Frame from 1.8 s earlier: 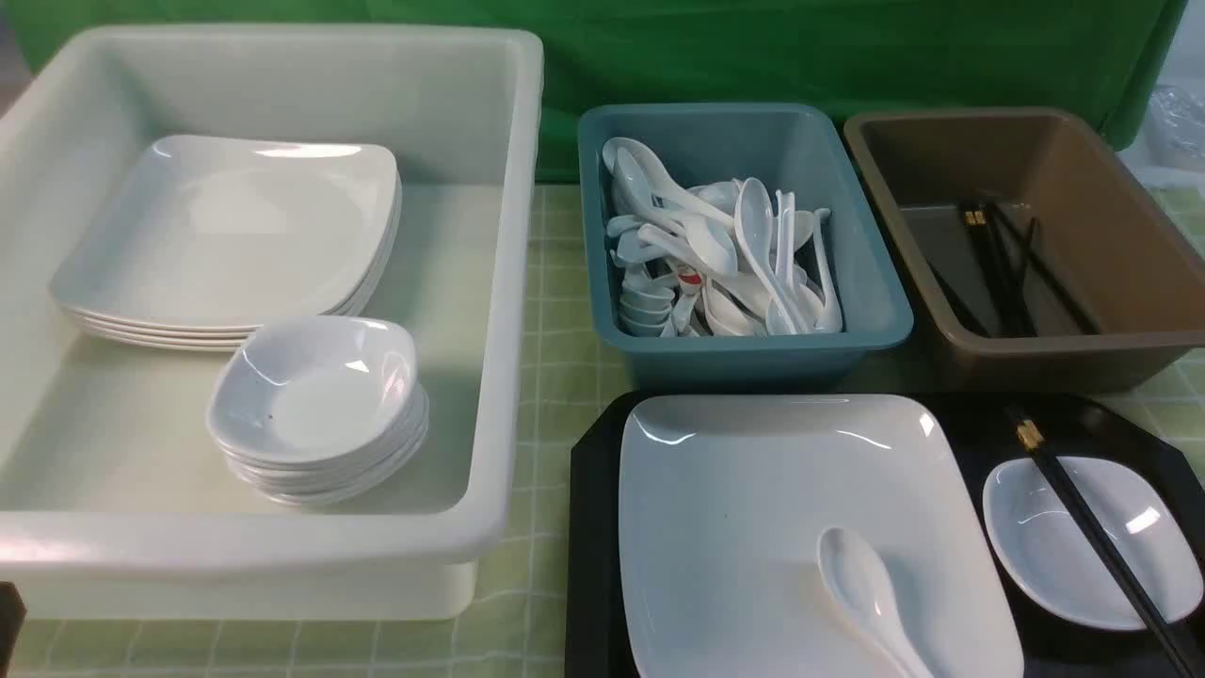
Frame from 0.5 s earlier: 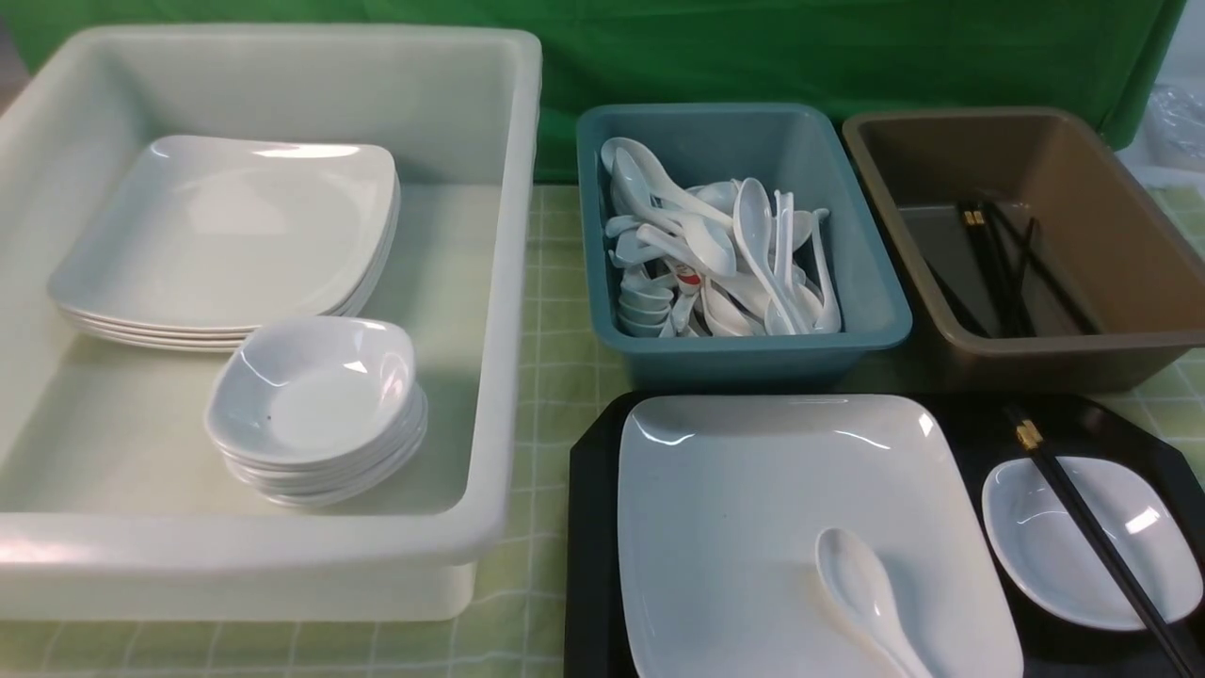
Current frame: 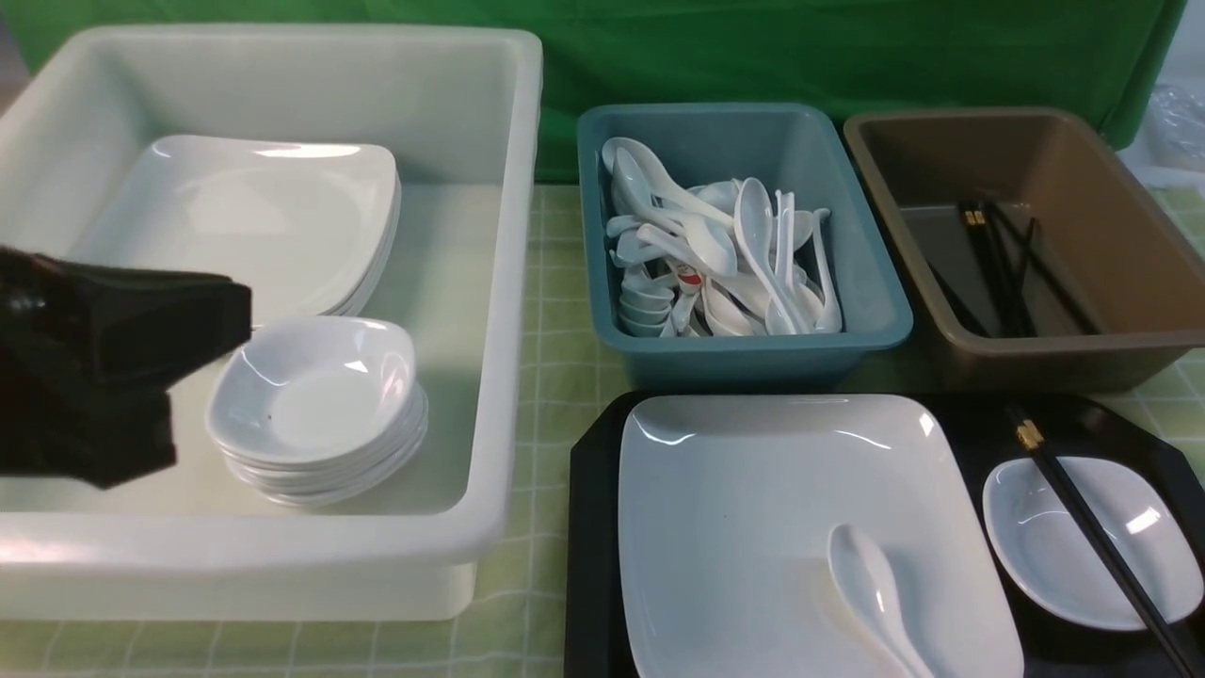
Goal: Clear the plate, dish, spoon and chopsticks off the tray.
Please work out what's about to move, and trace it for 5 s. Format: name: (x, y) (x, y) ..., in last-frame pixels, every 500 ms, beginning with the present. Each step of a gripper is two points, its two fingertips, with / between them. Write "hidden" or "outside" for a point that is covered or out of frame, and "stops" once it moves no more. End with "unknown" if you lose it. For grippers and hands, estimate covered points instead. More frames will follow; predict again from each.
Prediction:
black chopsticks: (1105, 544) (1105, 544) (1105, 544) (1105, 544) (1120, 546) (1045, 311) (988, 211) (970, 273) stops
small white dish: (1092, 541) (1092, 541) (1092, 541) (1092, 541) (1092, 541) (1092, 541) (1092, 541) (1092, 541) (1094, 533) (1099, 514) (1047, 490)
robot's left gripper: (233, 304)/(235, 304) (324, 343)/(325, 344) (358, 381)/(359, 382) (351, 377)/(352, 379) (349, 352)/(350, 354) (317, 158)/(319, 159) (311, 156)/(314, 157) (306, 167)/(308, 169) (313, 185)/(315, 187) (316, 192)/(318, 194) (308, 212)/(310, 214)
robot's right gripper: outside outside (1096, 502)/(1141, 495) (1056, 551)/(1109, 540) (1094, 570)/(1108, 565) (1005, 116)/(1019, 118) (955, 194)/(996, 196) (1055, 359)/(1089, 342) (1083, 652)/(1134, 589) (1065, 639)/(1093, 597) (1010, 454)/(1018, 447)

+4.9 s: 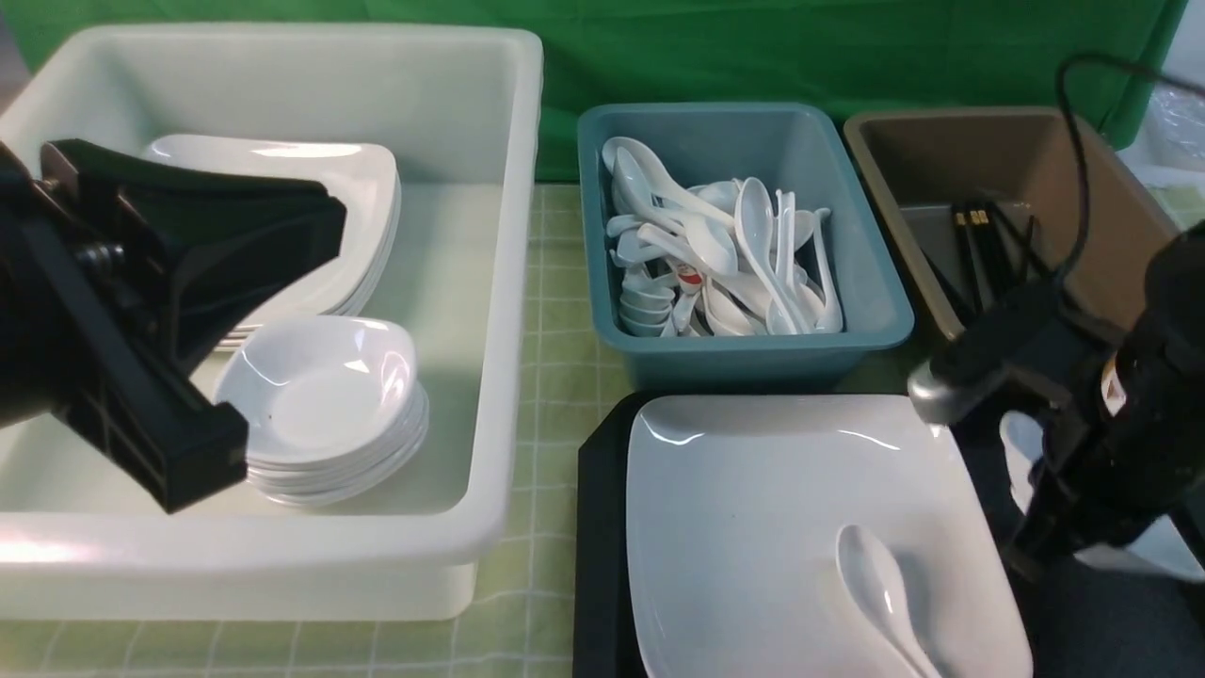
small white dish: (1103, 499) (820, 456) (536, 413) (308, 379) stops
white soup spoon: (885, 606) (885, 606) (885, 606) (885, 606) (885, 606) (884, 605) (869, 522) (840, 354) (819, 249) stops
robot's left gripper: (321, 214)/(323, 216) outside outside outside (105, 257)/(107, 259) (105, 242)/(108, 243) (107, 243)/(110, 244) (270, 315)/(272, 316) (569, 601)/(569, 603) (687, 663)/outside (693, 659)/outside
robot's right gripper: (1056, 520)/(1063, 513) (382, 319)/(387, 307) (290, 408)/(294, 384) (428, 368)/(442, 293) (939, 526)/(984, 493) (872, 666)/(932, 638) (862, 581)/(897, 564) (788, 156)/(836, 156) (931, 260)/(954, 250) (1153, 541)/(1180, 525) outside

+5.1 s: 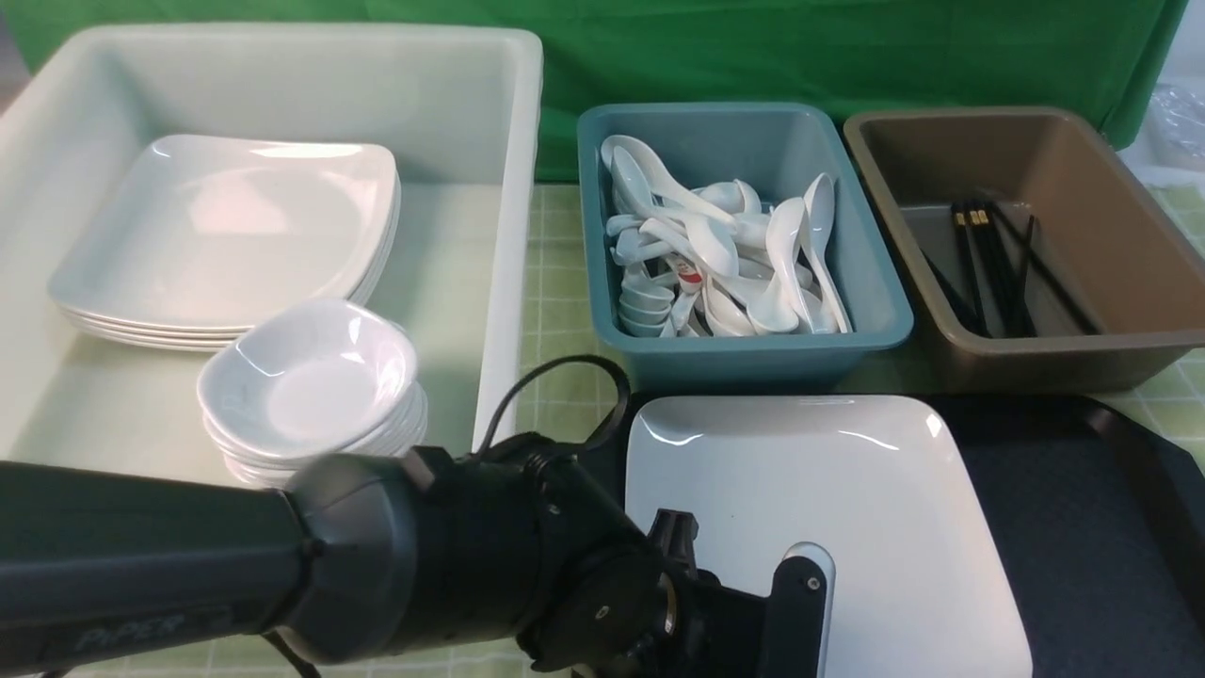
large white square plate: (817, 550) (857, 534) (897, 519) (734, 429) (436, 291) (196, 188) (210, 215) (224, 225) stops
robot's left gripper: (692, 657)/outside outside (762, 674)/outside (595, 225)/(597, 235) (245, 168)/(249, 173) (285, 206)/(288, 210) (304, 252)/(319, 273) (278, 196)/(330, 263) (235, 12)/(273, 26) outside (142, 424)/(144, 426)

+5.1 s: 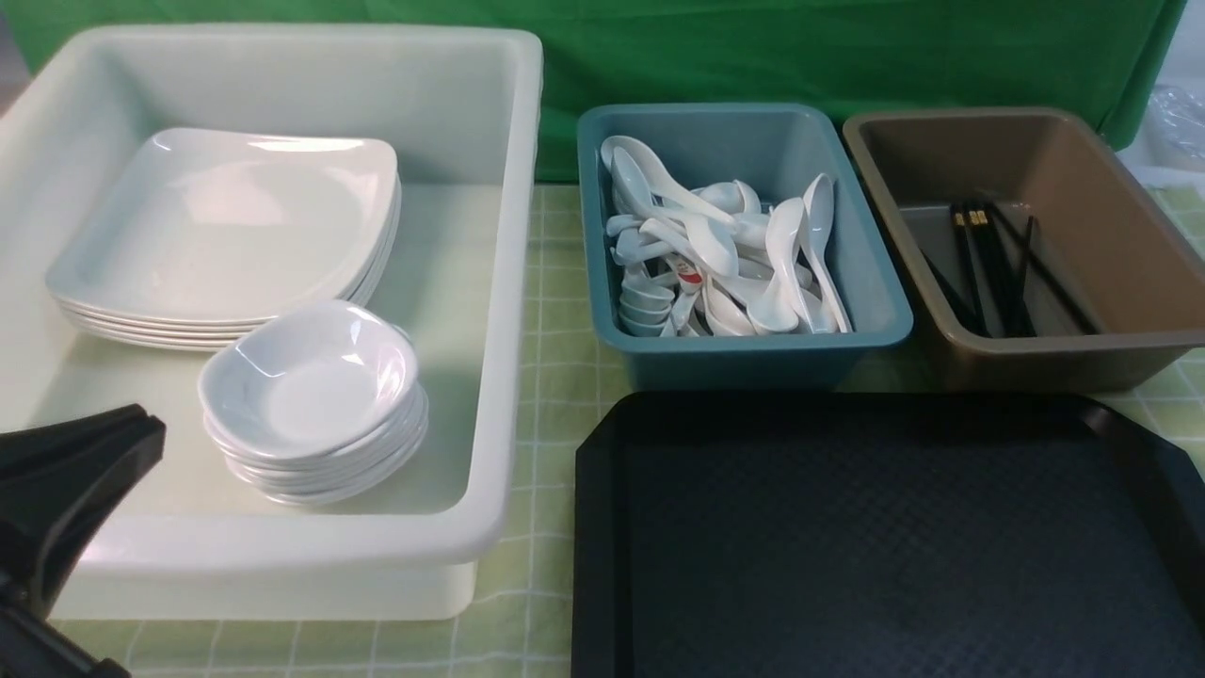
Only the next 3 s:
robot's left gripper: (146, 431)/(149, 433) (147, 433)/(149, 434) (146, 434)/(149, 436) (146, 434)/(149, 436) (145, 433)/(147, 435) outside outside

